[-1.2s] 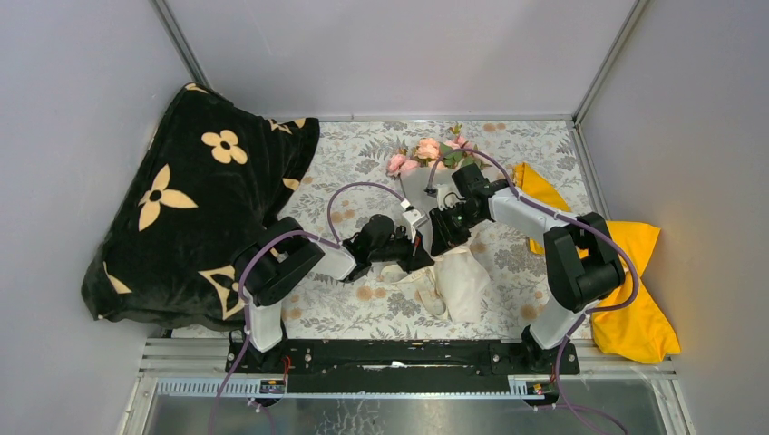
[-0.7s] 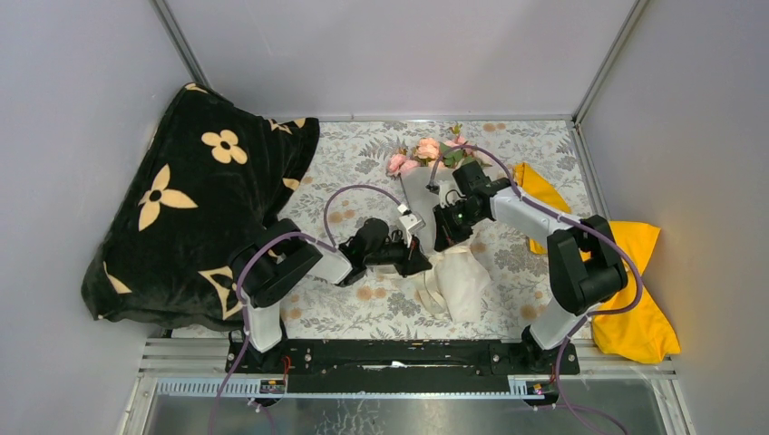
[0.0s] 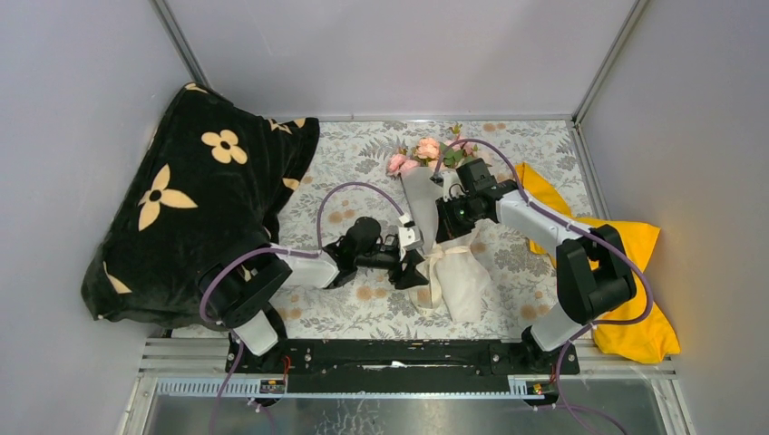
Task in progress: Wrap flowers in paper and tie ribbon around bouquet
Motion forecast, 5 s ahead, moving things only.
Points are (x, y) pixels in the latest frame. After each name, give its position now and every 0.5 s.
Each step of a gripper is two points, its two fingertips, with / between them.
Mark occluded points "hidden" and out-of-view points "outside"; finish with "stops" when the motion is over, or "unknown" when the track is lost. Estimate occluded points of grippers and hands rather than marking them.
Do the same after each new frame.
cream ribbon: (436, 267) (433, 265) (434, 262) (439, 259) (440, 256) (439, 251) (435, 246) stops
robot's left gripper: (427, 264)/(430, 282) (403, 249)/(405, 279) (389, 268)/(389, 268) (391, 264)/(391, 264) (403, 261)/(403, 261) (394, 256)/(394, 256) (371, 244)/(371, 244) (375, 246)/(375, 246) stops
robot's right gripper: (438, 240)/(438, 240) (439, 240)/(439, 240) (444, 233)/(444, 233) (451, 224)/(451, 224) (437, 218)/(437, 218) (476, 204)/(476, 204) (513, 238)/(514, 239) (464, 229)/(477, 238) (463, 242)/(465, 244) (471, 242)/(471, 242) (474, 233)/(474, 233)

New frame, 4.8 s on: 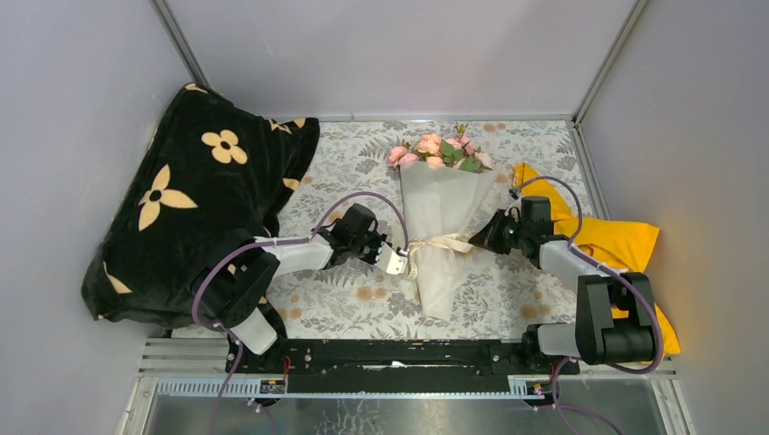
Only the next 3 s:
cream ribbon: (434, 248) (430, 252) (429, 252) (425, 248) (421, 248) (414, 250) (408, 250)
robot's left gripper: (379, 244)/(379, 244) (369, 239)/(369, 239) (366, 238)/(366, 238) (369, 253)/(369, 253) (383, 252)/(383, 252) (348, 222)/(360, 254) (280, 227)/(311, 224)
robot's right gripper: (470, 240)/(470, 240) (491, 256)/(491, 256) (493, 253)/(493, 253) (503, 242)/(503, 242) (498, 218)/(499, 219) (500, 207)/(529, 214) (524, 216)/(554, 230)

